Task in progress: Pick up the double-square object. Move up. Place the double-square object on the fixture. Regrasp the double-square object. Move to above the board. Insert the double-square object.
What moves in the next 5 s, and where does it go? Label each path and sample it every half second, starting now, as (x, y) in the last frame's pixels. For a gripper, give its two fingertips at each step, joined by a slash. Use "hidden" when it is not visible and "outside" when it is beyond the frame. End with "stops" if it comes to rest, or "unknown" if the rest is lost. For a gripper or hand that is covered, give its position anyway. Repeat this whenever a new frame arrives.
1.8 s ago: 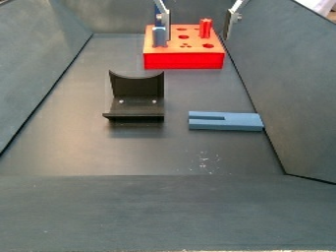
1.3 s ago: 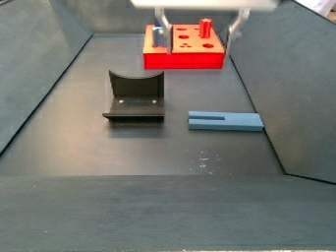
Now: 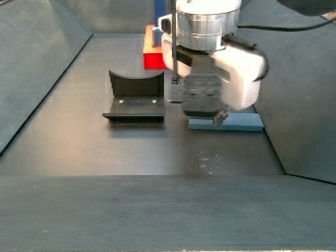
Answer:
blue slotted double-square object: (226, 121) (226, 121) (226, 121) (225, 120) (223, 120) (221, 117) (224, 105) (228, 86) (233, 62) (228, 51) (207, 46)
gripper: (188, 103)/(216, 122) (193, 101)/(211, 124) (194, 109)/(205, 134) (198, 114)/(203, 130) (196, 115)/(199, 126) (196, 114)/(199, 125) (196, 102)/(200, 113) (197, 85)/(201, 96) (201, 58)/(206, 68) (203, 38)/(209, 47) (173, 52)/(185, 61)

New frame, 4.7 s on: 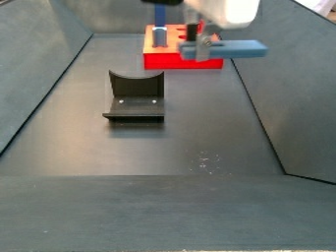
blue slotted double-square object: (223, 49) (197, 43) (171, 36) (148, 28) (135, 11) (134, 8) (137, 51) hidden hidden (136, 80) (136, 80)
gripper: (190, 48)/(199, 58) (163, 54)/(176, 62) (145, 56)/(162, 62) (128, 37)/(149, 42) (122, 32)/(144, 33) (123, 33)/(145, 32) (128, 64)/(147, 64) (128, 93)/(145, 93) (120, 103)/(151, 103) (112, 88)/(152, 88) (107, 62)/(151, 62)

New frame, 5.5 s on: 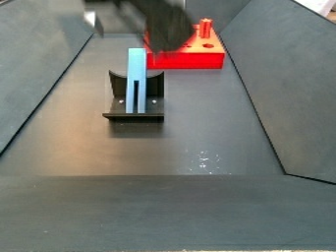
blue slotted double-square object: (136, 80) (136, 80) (136, 80) (136, 80) (136, 80) (136, 80) (136, 80) (136, 80) (136, 80) (137, 79) (136, 61)
gripper: (103, 30)/(148, 29) outside outside outside outside outside outside (116, 29)/(157, 25) (118, 57)/(156, 54) (130, 71)/(146, 69) (127, 51)/(145, 48)

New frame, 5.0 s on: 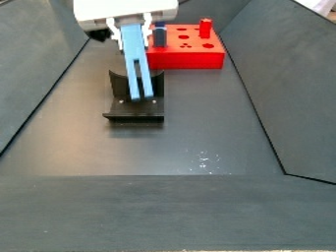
blue slotted double-square object: (136, 61) (131, 27) hidden hidden hidden hidden hidden (174, 0) (171, 1) (165, 4) (163, 6)
gripper: (127, 51)/(145, 48) (119, 18)/(140, 16) outside outside outside outside outside outside outside outside outside

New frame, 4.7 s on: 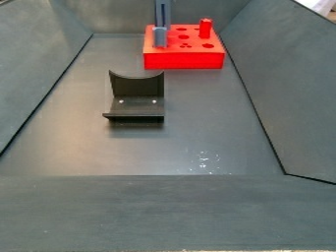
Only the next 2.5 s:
blue slotted double-square object: (163, 5) (162, 7) (161, 10) (160, 12) (159, 17) (159, 23)
gripper: outside outside outside outside (152, 5)/(165, 5) (153, 16)/(165, 16)

